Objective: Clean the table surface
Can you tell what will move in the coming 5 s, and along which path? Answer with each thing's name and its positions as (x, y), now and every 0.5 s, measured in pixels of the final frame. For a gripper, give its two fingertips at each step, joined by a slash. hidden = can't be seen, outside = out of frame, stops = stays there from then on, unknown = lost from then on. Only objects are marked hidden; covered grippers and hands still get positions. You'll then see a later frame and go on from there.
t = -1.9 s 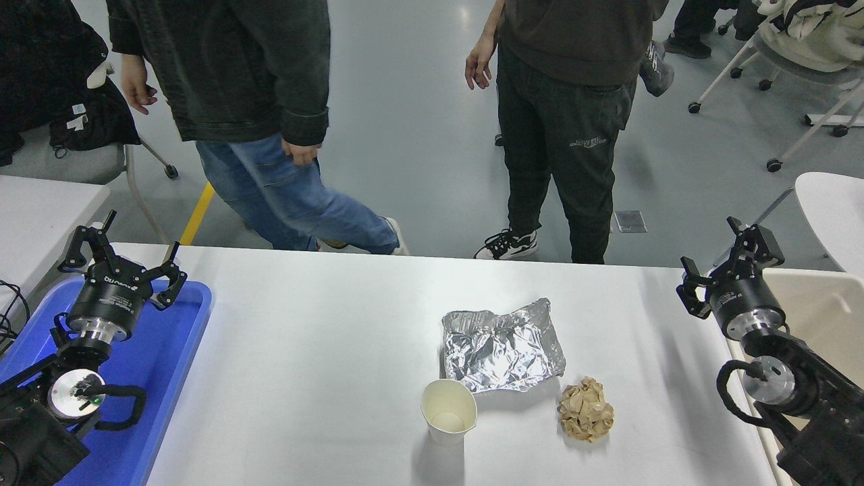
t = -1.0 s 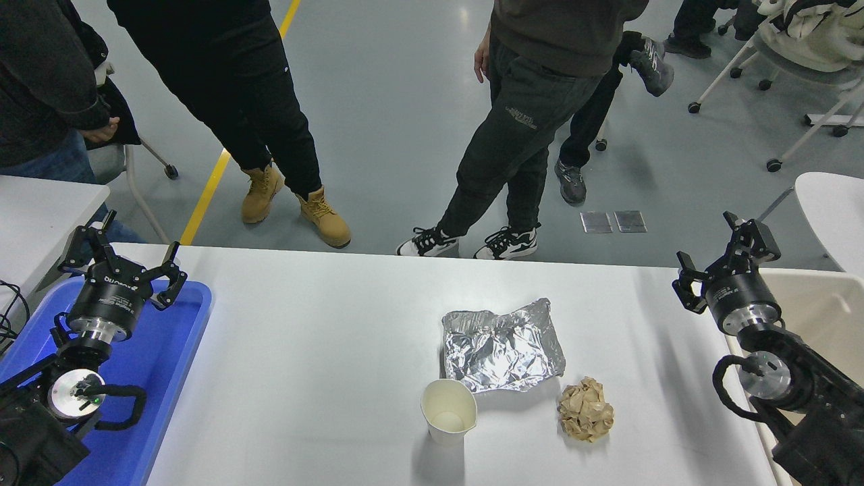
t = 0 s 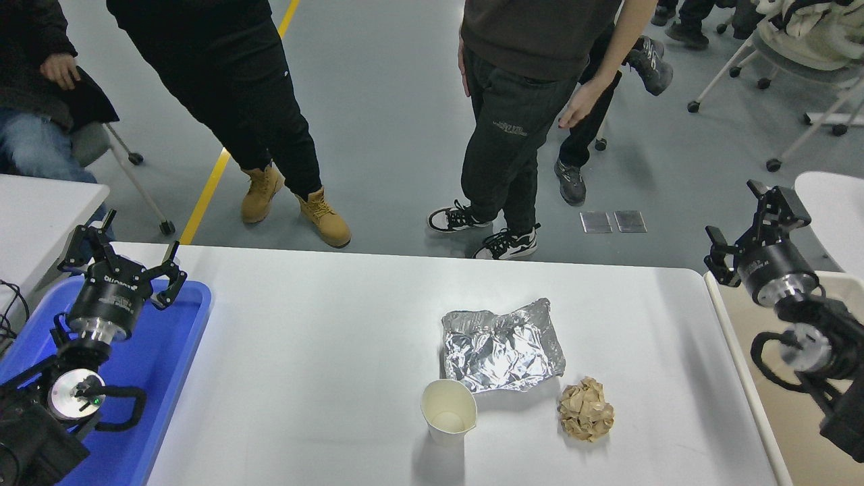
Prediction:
robot's right gripper: (755, 180)/(714, 222) (683, 140)/(676, 188) (606, 152)/(635, 181) (477, 223)/(519, 216) (433, 303)/(471, 271) (434, 324)/(469, 288) (425, 390)/(457, 351) (445, 397)/(475, 358) (450, 407)/(480, 370) (451, 409)/(480, 374) (455, 411)/(478, 384)

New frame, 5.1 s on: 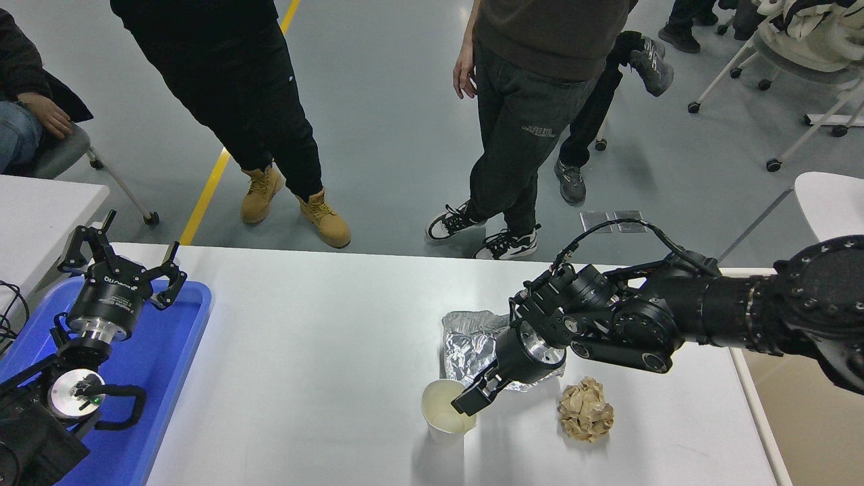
white paper cup: (448, 412) (448, 412) (452, 428) (457, 386) (462, 321) (474, 259) (532, 163) (678, 101) (808, 114) (861, 146) hidden
robot's right gripper: (455, 412)/(476, 386) (453, 416)/(463, 402) (457, 416)/(457, 416) (459, 395)/(459, 395) (473, 315)/(473, 315) (488, 250)/(488, 250) (549, 163)/(549, 163) (701, 98)/(701, 98) (832, 114)/(832, 114) outside outside

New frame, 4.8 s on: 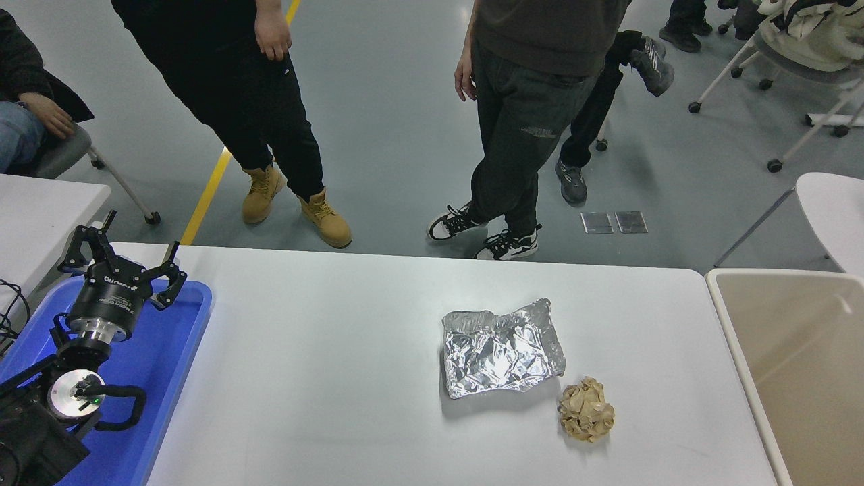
white paper cup: hidden hidden hidden (861, 355) (849, 363) (830, 374) (827, 376) (822, 381) hidden hidden hidden
robot's right gripper: outside outside outside outside outside (848, 388)/(848, 388) (848, 385)/(850, 391) (854, 363)/outside (843, 342)/(863, 395) outside outside

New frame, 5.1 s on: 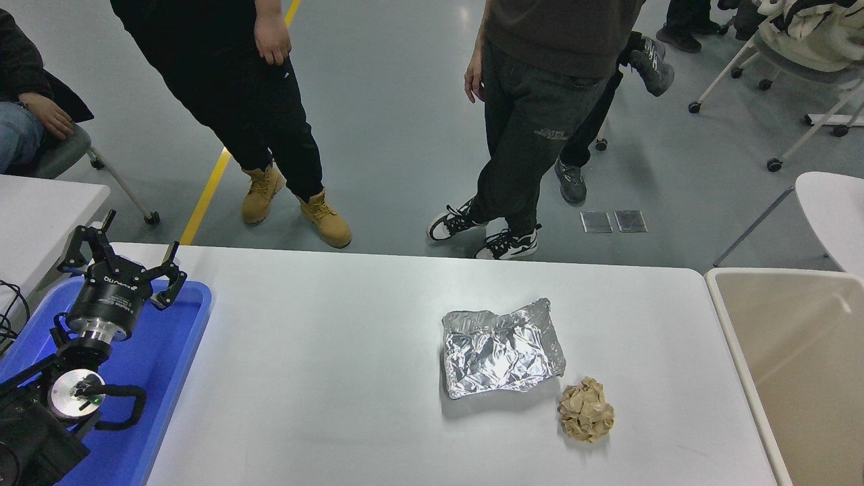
robot's right gripper: outside outside outside/(863, 72) (858, 87)/(789, 134) (805, 158)/(745, 195) (807, 163)/(747, 200) (797, 123)/(754, 171) (677, 118)/(685, 164) (586, 180)/(626, 189) (524, 240)/(565, 227) (522, 296)/(561, 273)

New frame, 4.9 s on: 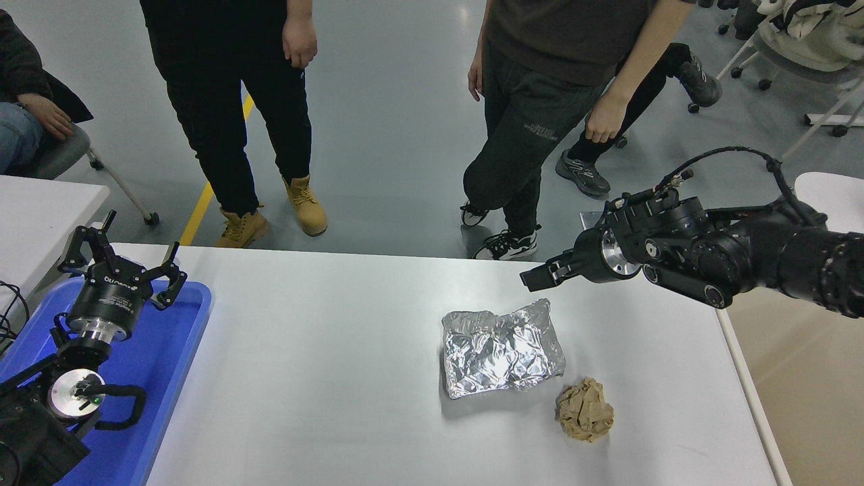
crumpled aluminium foil tray: (502, 350) (502, 350) (502, 350) (502, 350) (502, 350) (509, 350) (512, 351) (511, 343) (533, 288) (561, 228) (600, 194)
robot's right gripper: (520, 284)/(559, 263) (531, 326)/(567, 303) (531, 346)/(566, 324) (519, 343)/(548, 323) (525, 347)/(544, 334) (543, 347)/(553, 339) (549, 350)/(549, 350) (545, 333)/(545, 333) (569, 283)/(569, 283) (606, 225)/(606, 225) (627, 202)/(627, 202)

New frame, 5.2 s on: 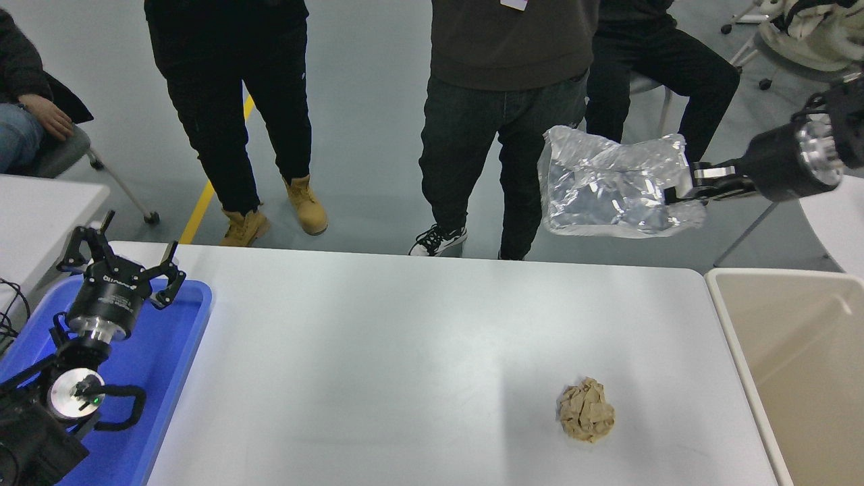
crumpled aluminium foil tray: (620, 185) (779, 162) (850, 201) (863, 265) (863, 320) (836, 364) (825, 381) (824, 391) (822, 397) hidden hidden
robot's right gripper: (667, 198)/(667, 198) (815, 195)/(815, 195) outside outside outside outside outside outside outside (859, 370)/outside outside

